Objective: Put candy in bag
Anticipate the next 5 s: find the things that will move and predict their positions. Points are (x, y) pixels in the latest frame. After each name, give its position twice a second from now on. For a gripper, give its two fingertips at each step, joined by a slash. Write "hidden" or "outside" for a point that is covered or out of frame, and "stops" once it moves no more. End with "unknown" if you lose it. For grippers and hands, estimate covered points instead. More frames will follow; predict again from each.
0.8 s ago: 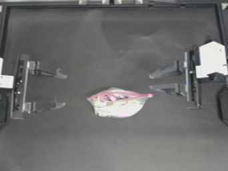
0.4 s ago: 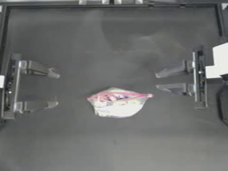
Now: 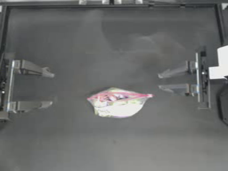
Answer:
left gripper: (54, 76)/(52, 103) (49, 75)/(48, 102) (44, 74)/(42, 101) (38, 72)/(36, 100) (35, 71)/(33, 98) (31, 69)/(29, 96) (28, 67)/(27, 94) (25, 65)/(24, 92) (24, 64)/(23, 92) (22, 64)/(21, 91) (20, 64)/(19, 91)
right gripper: (159, 76)/(159, 87) (167, 74)/(167, 85) (172, 72)/(173, 84) (176, 72)/(176, 83) (182, 71)/(182, 82) (185, 70)/(185, 82) (190, 67)/(190, 80) (194, 66)/(194, 79) (196, 66)/(196, 78) (198, 66)/(198, 78) (200, 66)/(201, 78)

